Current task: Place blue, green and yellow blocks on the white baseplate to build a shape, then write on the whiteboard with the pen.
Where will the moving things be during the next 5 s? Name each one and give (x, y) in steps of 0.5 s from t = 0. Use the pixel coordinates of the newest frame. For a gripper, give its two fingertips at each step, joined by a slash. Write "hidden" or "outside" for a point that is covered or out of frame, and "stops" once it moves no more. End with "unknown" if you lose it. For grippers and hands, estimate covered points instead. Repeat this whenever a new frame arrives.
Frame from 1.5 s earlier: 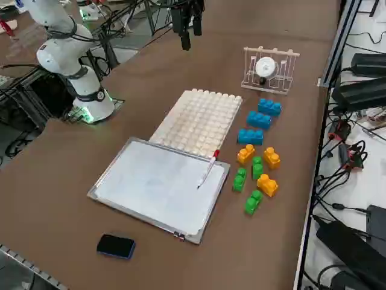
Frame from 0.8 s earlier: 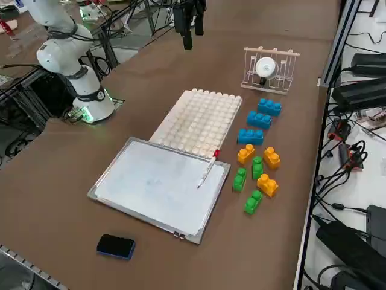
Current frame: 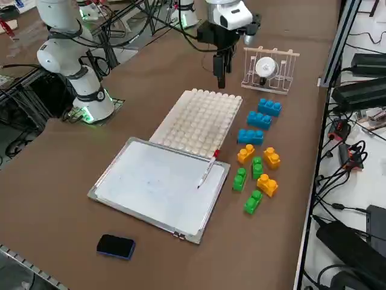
blue block: (250, 137) (250, 137) (250, 137) (250, 137) (250, 137) (250, 137) (250, 137) (250, 137) (250, 134) (248, 123) (247, 112)
gripper: (221, 87)/(228, 72) (245, 112)/(247, 96) (257, 128)/(258, 113) (257, 136)/(257, 122) (255, 140)/(255, 127) (254, 143)/(253, 130) (254, 143)/(253, 131) (253, 143)/(252, 132) (253, 142)/(253, 135) (256, 137)/(256, 130) (253, 120)/(256, 114)

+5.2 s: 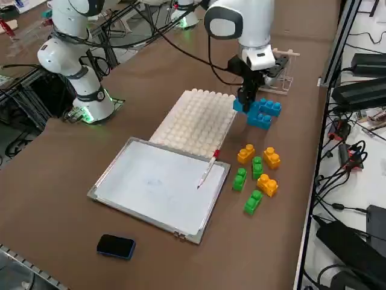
blue block: (246, 107) (230, 103) (214, 99) (200, 95) (188, 94) (181, 98) (177, 103) (176, 106) (176, 108) stops
gripper: (246, 111)/(251, 105) (227, 103)/(235, 98) (211, 100)/(220, 97) (193, 98)/(203, 98) (185, 95)/(194, 96) (177, 99)/(186, 100) (173, 104)/(181, 106) (172, 107)/(180, 109) (172, 109)/(180, 110) (172, 110)/(180, 112) (173, 111)/(181, 113)

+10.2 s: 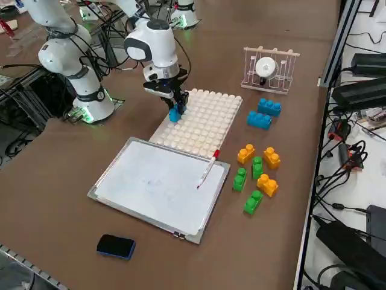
gripper: (173, 112)/(181, 114) (172, 112)/(180, 114) (172, 112)/(179, 114) (172, 113)/(180, 115) (173, 114)/(180, 116) (173, 114)/(180, 117) (173, 115)/(180, 117) (171, 112)/(186, 115) (172, 104)/(192, 106) (180, 102)/(201, 98) (202, 103)/(220, 94)

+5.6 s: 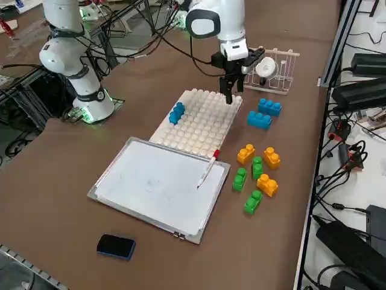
gripper: (229, 103)/(241, 92) (241, 107)/(251, 94) (243, 119)/(251, 105) (248, 132)/(251, 117) (253, 146)/(247, 130) (255, 152)/(244, 137) (255, 154)/(244, 140) (256, 156)/(245, 142) (255, 156)/(245, 143) (254, 155)/(246, 146) (252, 154)/(246, 147)

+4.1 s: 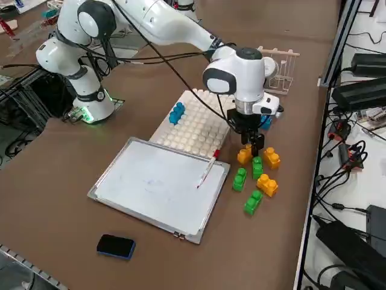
yellow block: (246, 154) (246, 154) (246, 152) (246, 148) (246, 144) (251, 131) (245, 117) (235, 103) (224, 94) (211, 97) (201, 99)
gripper: (255, 156)/(245, 144) (253, 155)/(246, 146) (252, 154)/(247, 148) (252, 152)/(248, 147) (251, 147)/(248, 141) (257, 132)/(256, 125) (255, 119)/(258, 112) (244, 106)/(248, 100) (224, 95)/(228, 89) (209, 96)/(213, 90) (201, 103)/(204, 98)

